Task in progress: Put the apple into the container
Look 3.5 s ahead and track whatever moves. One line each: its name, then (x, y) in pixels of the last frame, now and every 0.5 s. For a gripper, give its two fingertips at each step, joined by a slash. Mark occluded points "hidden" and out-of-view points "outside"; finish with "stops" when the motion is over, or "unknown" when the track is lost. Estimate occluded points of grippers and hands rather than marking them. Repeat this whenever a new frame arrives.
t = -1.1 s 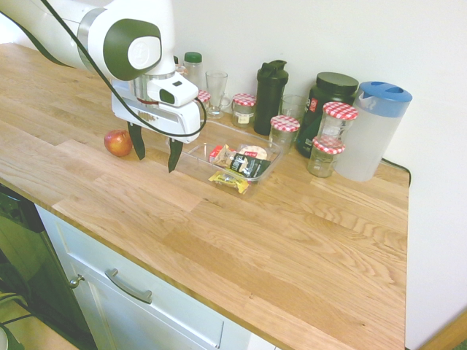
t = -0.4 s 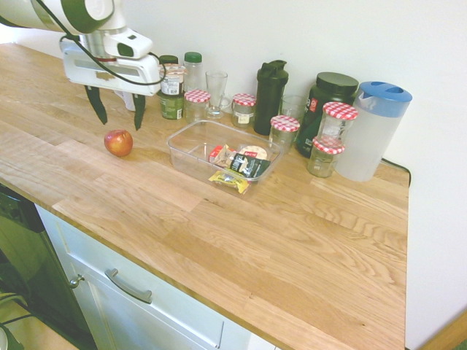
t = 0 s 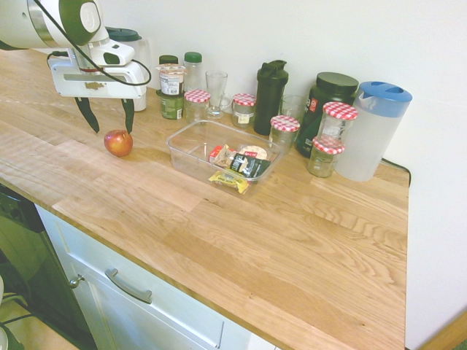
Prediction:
red apple: (118, 143) (118, 143) (118, 143) (158, 125) (183, 119) (186, 131) (188, 143) (190, 149)
robot gripper: (97, 133)/(129, 133) (102, 145)/(134, 147) (107, 147)/(134, 149) (146, 130)/(173, 134) (171, 121)/(197, 127) (173, 126)/(200, 133) (175, 131)/(203, 138) (177, 133)/(204, 141)

